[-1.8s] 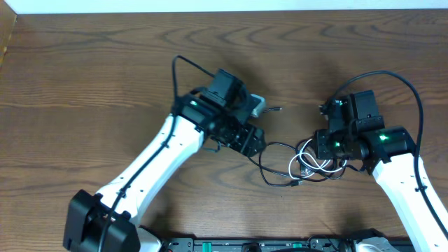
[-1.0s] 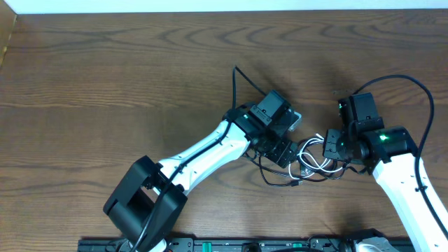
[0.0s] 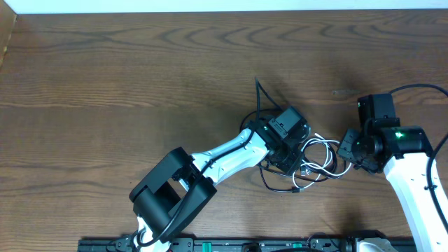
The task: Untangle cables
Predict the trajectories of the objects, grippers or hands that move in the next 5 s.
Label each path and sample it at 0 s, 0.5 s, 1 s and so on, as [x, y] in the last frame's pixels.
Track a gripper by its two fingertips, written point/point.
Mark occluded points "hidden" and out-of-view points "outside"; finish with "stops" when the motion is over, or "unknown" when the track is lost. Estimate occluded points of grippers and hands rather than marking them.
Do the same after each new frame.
white cable: [317, 160] [318, 158] [319, 158] [304, 156] [271, 141] [239, 122] [248, 119] [257, 114] [264, 111] [271, 114] [271, 116]
thick black cable: [311, 168] [309, 167] [310, 167] [301, 164] [270, 151] [230, 135] [226, 135] [230, 136] [241, 139] [256, 143] [261, 145]
thin black cable: [290, 150] [290, 150] [290, 150] [285, 149] [265, 134] [239, 113] [233, 111] [233, 112] [242, 115] [253, 120] [257, 122]
robot's left gripper: [284, 158]/[300, 168] [285, 154]/[305, 167] [285, 153]/[305, 168] [288, 158]/[289, 159] [241, 117]/[242, 117] [244, 88]/[246, 88] [262, 81]/[263, 82] [271, 79]/[272, 80] [281, 78]/[281, 79] [282, 78]/[283, 80] [241, 94]/[259, 100]
robot's right gripper: [346, 151]/[357, 156] [346, 151]/[357, 156] [346, 151]/[357, 156] [346, 151]/[357, 157] [345, 150]/[358, 155] [318, 135]/[333, 138] [277, 143]/[289, 134] [256, 137]/[265, 121] [254, 132]/[263, 116] [258, 124]/[258, 124] [289, 124]/[289, 124]

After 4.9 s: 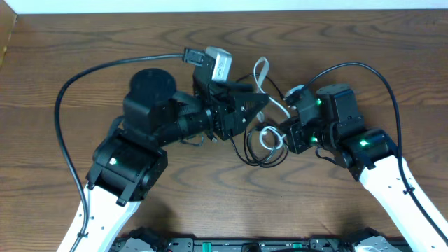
white cable: [270, 115] [272, 117] [274, 119] [274, 120] [276, 121] [278, 123] [280, 126] [279, 127] [278, 129] [277, 131] [274, 132]
thick black cable: [260, 145] [261, 145] [261, 145] [261, 145] [258, 146] [253, 147] [247, 148] [249, 146] [252, 142] [255, 139] [258, 137]
robot's left gripper: [253, 89]/[267, 97] [228, 108]/[247, 109] [237, 121]/[253, 122] [252, 133]/[267, 136] [253, 129]/[268, 132] [246, 134]/[255, 136] [243, 138]/[244, 138] [236, 126]/[237, 127] [246, 122]/[248, 122] [250, 123]/[251, 123] [251, 125]/[252, 125]
robot's right gripper: [281, 126]/[281, 126] [285, 124]/[285, 124] [279, 117]/[279, 117] [279, 117]/[279, 117] [278, 117]/[278, 117] [278, 118]/[278, 118] [299, 134]/[299, 134] [331, 137]/[331, 137] [290, 118]/[299, 117] [277, 134]/[286, 128] [276, 127]/[288, 119]

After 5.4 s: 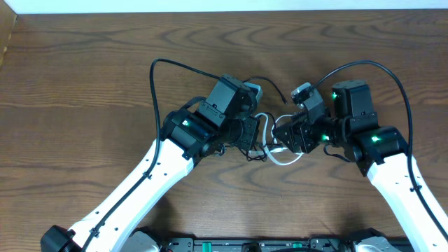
white cable: [274, 140] [271, 138] [279, 139] [281, 140] [284, 136] [285, 141] [286, 149] [286, 157] [288, 154] [290, 151] [292, 149]
thick black cable: [260, 143] [262, 137] [266, 134] [272, 131] [275, 118] [278, 110] [283, 105] [287, 100] [297, 78] [308, 66] [319, 75]
thin black cable: [255, 118] [254, 116] [256, 118] [257, 119] [256, 117] [259, 119] [263, 122] [266, 125] [271, 118] [274, 111] [276, 109]
robot's left gripper: [253, 129]/[255, 129] [257, 124]/[258, 124] [263, 120]/[264, 120] [261, 118]/[262, 119] [243, 119]/[244, 120] [235, 116]/[257, 124] [235, 115]/[259, 124] [240, 114]/[271, 127] [241, 120]/[272, 132] [246, 122]/[276, 133] [256, 105]/[286, 116]
robot's right gripper: [274, 132]/[291, 120] [275, 134]/[289, 125] [274, 120]/[285, 111] [283, 117]/[283, 117] [304, 96]/[304, 96] [346, 27]/[346, 27] [336, 36]/[336, 36] [309, 59]/[309, 59] [314, 46]/[314, 46] outside outside

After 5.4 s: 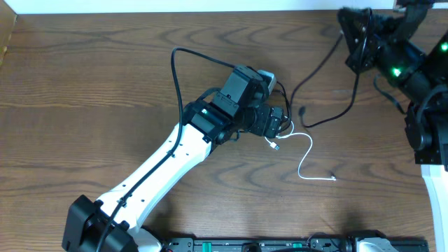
white cable: [295, 148] [294, 145] [293, 143] [293, 141] [293, 140] [293, 139] [293, 139] [292, 140] [293, 139] [295, 137] [300, 138]
thick black cable: [328, 83] [345, 106] [362, 129] [376, 147] [378, 146] [379, 145] [381, 145] [377, 140] [365, 111] [349, 67] [379, 81]
robot's left gripper: [253, 109]/[283, 119] [243, 118]/[273, 129] [237, 124]/[267, 134] stops
robot's right gripper: [343, 16]/[343, 16] [381, 55]/[381, 55] [419, 96]/[419, 96] [379, 101]/[401, 114] [346, 131]/[365, 141] [346, 144]/[361, 158] [353, 146]/[359, 152] [353, 148]/[353, 148] [345, 122]/[345, 122] [372, 44]/[372, 44] [428, 32]/[428, 32]

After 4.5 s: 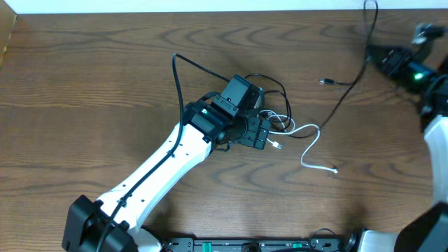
white cable: [295, 137] [300, 138] [308, 138] [306, 140] [304, 141] [302, 143] [303, 143] [303, 143] [303, 143] [303, 143] [309, 143]
thick black cable: [349, 67] [379, 81] [406, 126] [402, 136] [399, 146] [395, 155] [395, 155] [395, 155] [395, 155] [410, 137] [420, 127]
robot's right gripper: [372, 44]/[372, 44] [428, 32]/[428, 32] outside outside [433, 82]/outside [386, 119]/[409, 134] [375, 156]/[396, 170] [373, 169]/[387, 180] [375, 172]/[383, 178] [385, 161]/[385, 161] [432, 117]/[432, 117]

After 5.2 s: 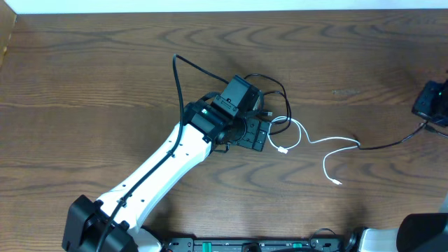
white cable: [313, 143] [307, 142] [307, 142] [307, 142] [307, 142] [307, 142] [307, 142] [303, 145] [300, 147] stops
thick black cable: [421, 130] [402, 131] [418, 123] [433, 109] [412, 135] [404, 146] [404, 146] [404, 146] [405, 146] [419, 141] [434, 136]
robot's right gripper: [427, 116]/[427, 116] [400, 140]/[400, 140] outside outside outside [387, 105]/[402, 113] [351, 128]/[363, 133] [339, 136]/[350, 141] [345, 140]/[345, 140] [365, 119]/[365, 119] outside

